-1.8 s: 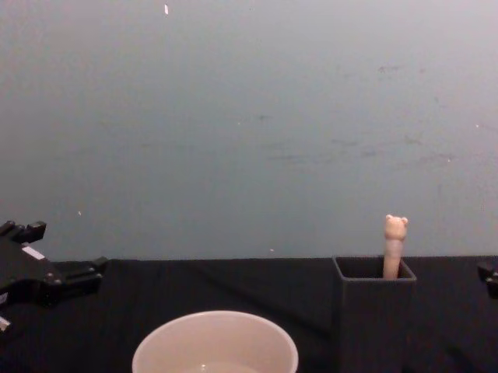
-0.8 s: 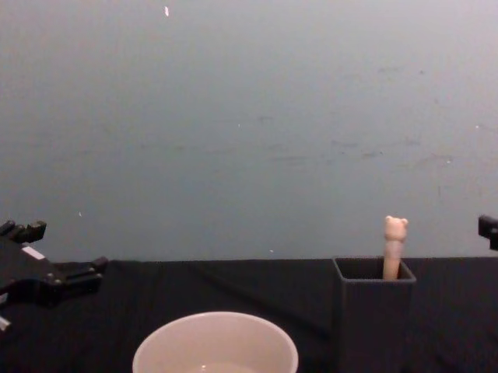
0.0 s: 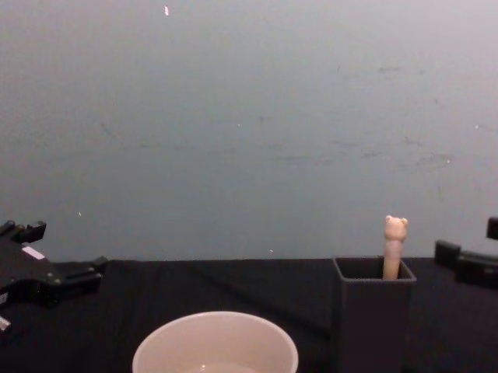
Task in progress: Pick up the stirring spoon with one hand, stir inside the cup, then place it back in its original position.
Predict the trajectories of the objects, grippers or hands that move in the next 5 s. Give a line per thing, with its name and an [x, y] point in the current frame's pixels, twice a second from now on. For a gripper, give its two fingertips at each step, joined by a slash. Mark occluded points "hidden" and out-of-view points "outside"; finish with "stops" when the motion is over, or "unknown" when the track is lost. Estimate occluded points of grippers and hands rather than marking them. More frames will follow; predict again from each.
spoon with pink bear handle: [388, 299] [388, 299] [388, 299] [388, 299] [388, 299] [388, 299] [390, 299] [388, 297] [383, 270] [384, 211] [355, 188]
robot's right gripper: [442, 251]/[494, 226] [397, 256]/[448, 233] [377, 248]/[427, 228] [371, 247]/[419, 230] [371, 247]/[419, 229] [379, 243]/[409, 232] [391, 240]/[402, 236] [390, 240]/[401, 237] [391, 207]/[402, 205] [398, 143]/[408, 143] [397, 85]/[407, 88]

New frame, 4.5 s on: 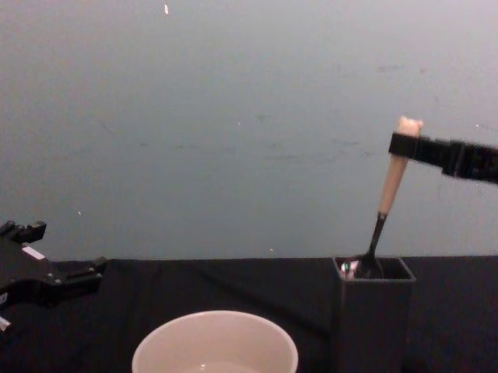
spoon with pink bear handle: [384, 211] [355, 188] [326, 180] [297, 230] [269, 280] [254, 312] [233, 329] [209, 332] [211, 326] [233, 317] [254, 307]
robot's right gripper: [398, 143]/[408, 143] [397, 85]/[407, 88] [337, 109]/[347, 111] [287, 168]/[298, 166] [266, 218]/[277, 213] [251, 250]/[261, 243] [231, 267]/[242, 258] [196, 274]/[208, 265] [195, 258]/[207, 251] [232, 241]/[243, 235] [253, 242]/[264, 235]

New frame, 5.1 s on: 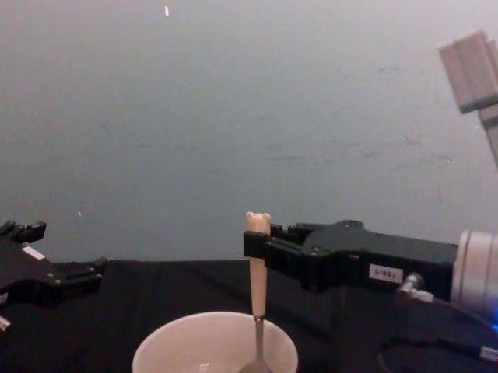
spoon with pink bear handle: [258, 305] [224, 311] [199, 314] [208, 304] [221, 299] [237, 311] [211, 316] [204, 298] [211, 291] [239, 301] [212, 322]
robot's right gripper: [252, 242]/[263, 235] [218, 256]/[229, 249] [184, 249]/[196, 243] [182, 239]/[195, 234] [208, 237]/[219, 231] [230, 249]/[241, 242] [195, 250]/[207, 243] [172, 239]/[184, 233] [211, 227]/[222, 222] [239, 233]/[249, 227] [203, 257]/[214, 250]

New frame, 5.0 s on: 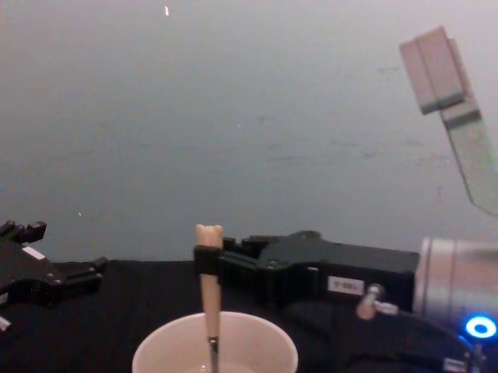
spoon with pink bear handle: [212, 322] [187, 312] [215, 294] [250, 301] [233, 300] [237, 268] [257, 219] [293, 174] [337, 150] [375, 149] [396, 175]
robot's right gripper: [203, 257]/[214, 250] [176, 251]/[188, 245] [204, 233]/[216, 227] [241, 239]/[252, 234] [227, 232]/[238, 227] [228, 193]/[240, 190] [258, 147]/[269, 146] [297, 101]/[308, 102] [348, 76]/[358, 78] [390, 72]/[399, 74] [407, 106]/[416, 106]

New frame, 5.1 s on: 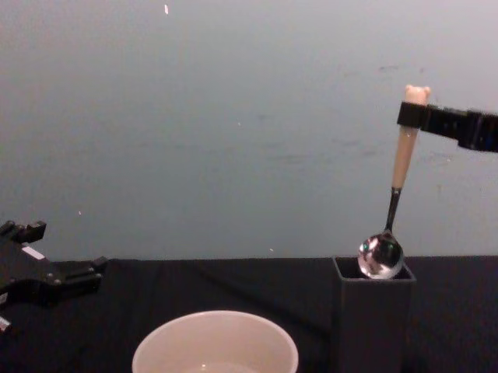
spoon with pink bear handle: [398, 183] [385, 220] [381, 263] [379, 281] [379, 292] [380, 295] [382, 298] [384, 300] stops
robot's right gripper: [406, 114]/[415, 114] [391, 155]/[400, 153] [381, 201]/[391, 199] [381, 225]/[391, 222] [385, 233]/[394, 231] [385, 235]/[394, 232] [383, 235]/[395, 231] [372, 237]/[401, 228] [372, 224]/[416, 214] [440, 147]/outside [451, 266]/outside

